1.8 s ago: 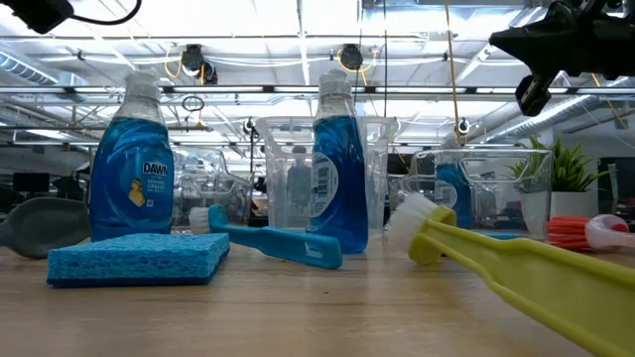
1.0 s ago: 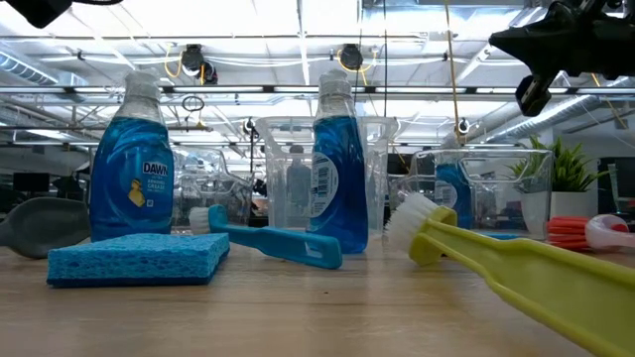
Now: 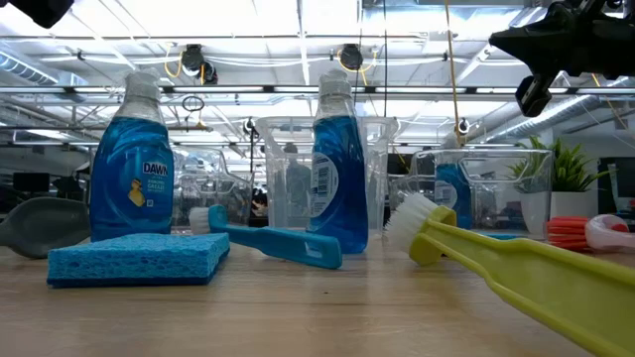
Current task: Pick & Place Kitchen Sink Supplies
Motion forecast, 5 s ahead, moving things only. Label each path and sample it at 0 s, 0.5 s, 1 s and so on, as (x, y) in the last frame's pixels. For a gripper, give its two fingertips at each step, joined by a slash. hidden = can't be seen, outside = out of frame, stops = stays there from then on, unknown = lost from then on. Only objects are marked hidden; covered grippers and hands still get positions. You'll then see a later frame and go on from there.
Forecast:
blue dish soap bottle: hidden hidden hidden hidden hidden hidden hidden hidden hidden (0, 35) (2, 12)

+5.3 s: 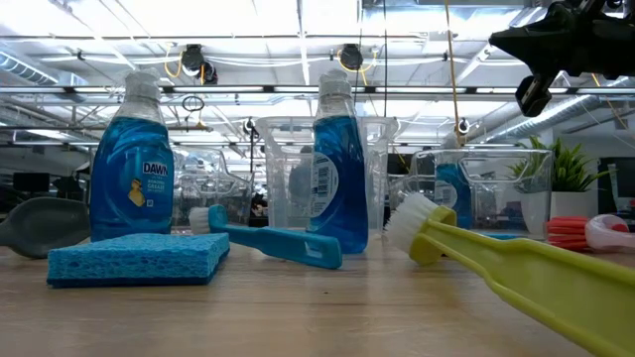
blue dish soap bottle: hidden (314, 0) (359, 0) (375, 0) (394, 0) (389, 0) (385, 0) (382, 0) (389, 8) (406, 2) (410, 0)
robot's right gripper: (490, 37)/(490, 37) (489, 23)/(489, 23) (474, 12)/(474, 12) outside outside outside outside outside outside outside outside

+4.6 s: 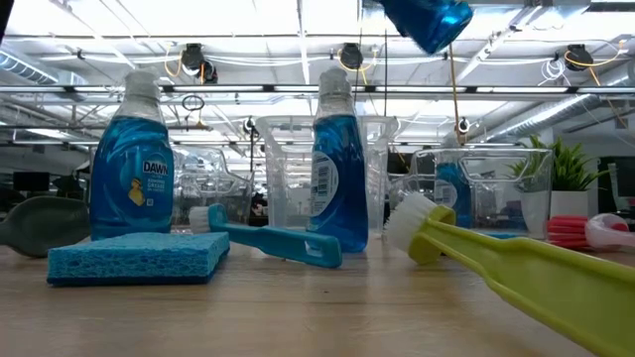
blue dish soap bottle: (410, 0) (411, 0) (411, 0) (408, 1) (403, 6) (422, 26) (447, 50) (457, 86) (447, 100) (439, 115) (432, 130)
robot's left gripper: outside outside outside outside outside outside outside outside outside (259, 2)/outside outside
robot's right gripper: outside outside outside outside outside (388, 5)/(389, 23) (418, 32)/(423, 44) (438, 59)/(443, 72) (427, 74)/(436, 84) (419, 97)/(431, 105) (418, 114)/(432, 121)

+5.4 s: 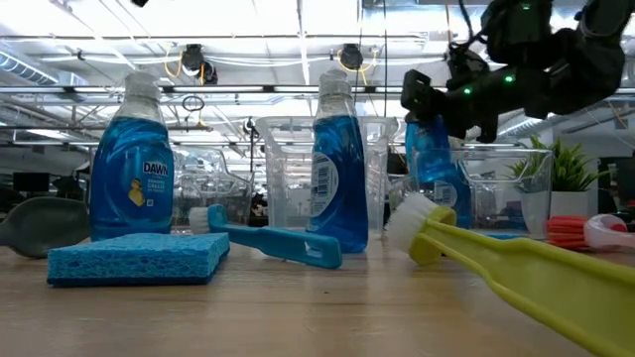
blue dish soap bottle: (428, 143) (431, 149) (433, 158) (431, 167) (442, 185) stops
robot's left gripper: outside (159, 20)/outside (153, 33)/(140, 1) (153, 33)/outside (153, 34)/(139, 1) (152, 33)/(139, 1) (152, 33)/(140, 1) (153, 33)/outside (161, 18)/outside (165, 45)/outside (113, 65)/(119, 15)
robot's right gripper: (408, 119)/(422, 125) (411, 125)/(426, 129) (415, 130)/(431, 135) (408, 132)/(425, 138) (409, 137)/(427, 143) (407, 118)/(423, 125) (413, 66)/(426, 73) (445, 37)/(448, 38) (473, 27)/(473, 27) (496, 48)/(496, 48) (498, 55)/(498, 55)

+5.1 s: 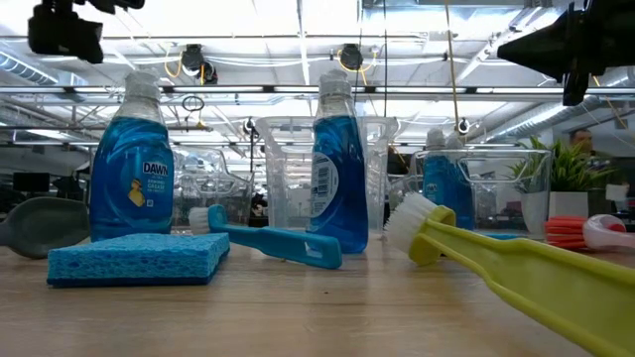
blue dish soap bottle: (133, 167) (133, 167) (133, 167) (133, 167) (133, 167) (133, 167) (133, 167) (134, 167) (137, 165) (162, 111) (224, 55)
robot's left gripper: (103, 67)/(112, 19) (79, 91)/(103, 56) (94, 94)/(117, 61) (132, 92)/(152, 63) (135, 112)/(154, 89) (146, 121)/(165, 101) (152, 129)/(171, 109) (142, 131)/(158, 115) (153, 126)/(163, 117) (155, 90)/(163, 75) outside
robot's right gripper: (498, 55)/(498, 55) (498, 55)/(498, 56) (499, 56)/(499, 56) (499, 55)/(499, 56) (499, 55)/(499, 55) (499, 55)/(499, 55) (499, 55)/(499, 55) (499, 55)/(499, 56) (499, 55)/(499, 55) (500, 39)/(500, 39) outside

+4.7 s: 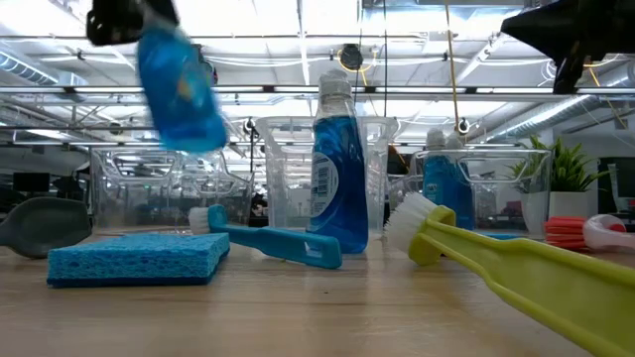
blue dish soap bottle: (177, 75) (255, 41) (334, 7) (399, 0) (444, 0) (451, 0) (441, 0) (436, 3) (434, 9) (438, 14) (441, 19)
robot's left gripper: (175, 46)/(181, 24) outside outside outside outside outside outside outside outside outside outside
robot's right gripper: (501, 26)/(501, 26) outside outside outside outside outside outside outside outside outside/(402, 6) outside/(405, 6)

